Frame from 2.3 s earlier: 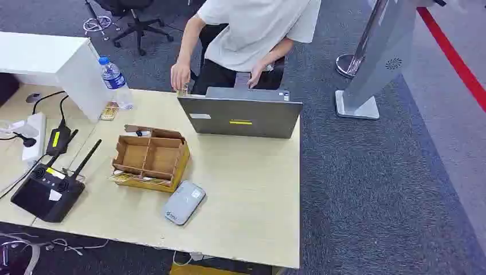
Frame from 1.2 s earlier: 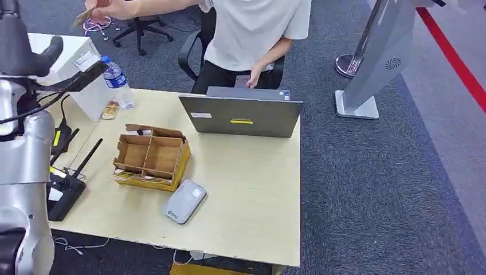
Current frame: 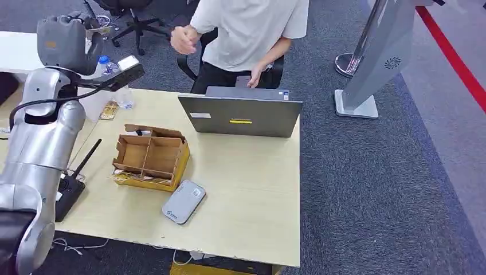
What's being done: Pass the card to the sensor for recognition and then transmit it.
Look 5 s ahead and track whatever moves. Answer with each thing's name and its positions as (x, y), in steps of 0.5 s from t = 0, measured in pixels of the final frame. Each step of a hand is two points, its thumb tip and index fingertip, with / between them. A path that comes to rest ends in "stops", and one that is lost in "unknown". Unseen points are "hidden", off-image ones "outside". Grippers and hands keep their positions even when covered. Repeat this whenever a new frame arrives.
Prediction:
gold patterned card: (96, 32) (149, 92) (202, 152) (213, 184) (199, 195) hidden hidden (117, 76) (150, 97) (174, 112) (174, 113)
gray robot hand: (97, 35)/(94, 23) (149, 94)/(149, 84) (201, 153)/(204, 146) (212, 186)/(216, 180) (199, 198)/(204, 193) (181, 162)/(185, 155) (152, 115)/(153, 106) (118, 76)/(113, 60) (129, 101)/(119, 65) (136, 139)/(127, 92) (133, 172)/(129, 128)
human hand on the left: (188, 41)/(186, 50) (224, 35)/(224, 43) (261, 29)/(263, 36) (276, 24)/(280, 28) (276, 20)/(283, 23) (238, 43)/(244, 49) (182, 64)/(186, 77) (119, 70)/(119, 87) (149, 92)/(146, 101) (174, 109)/(170, 115) (176, 110)/(171, 117)
human hand on the right: (248, 83)/(250, 89) (230, 82)/(231, 88) (212, 80)/(213, 86) (210, 82)/(212, 87) (220, 84)/(223, 89) (230, 84)/(233, 89) (238, 84)/(241, 89) stops

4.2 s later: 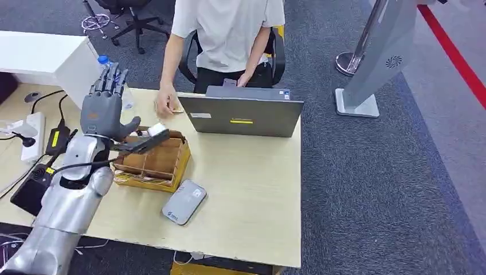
orange card in clear sleeve: (153, 180) (153, 180) (153, 180) (153, 180) (153, 180) (153, 179) (153, 178) (141, 145) (121, 91) (134, 94) (151, 113)
gray robot hand: (138, 119)/(125, 71) (135, 153)/(128, 106) (131, 186)/(130, 142) (136, 197)/(138, 155) (147, 194)/(149, 153) (150, 188)/(150, 160) (152, 182)/(152, 168) (140, 149)/(139, 140) (118, 97)/(117, 88) (110, 102)/(91, 65) outside
human hand on the left: (173, 108)/(169, 114) (175, 109)/(171, 116) (176, 111)/(172, 118) (176, 112)/(171, 119) (175, 112)/(169, 119) (169, 108)/(165, 118) (163, 104)/(161, 117) (145, 90)/(146, 105) (120, 71)/(124, 85) (133, 89)/(135, 101) (148, 107)/(152, 117)

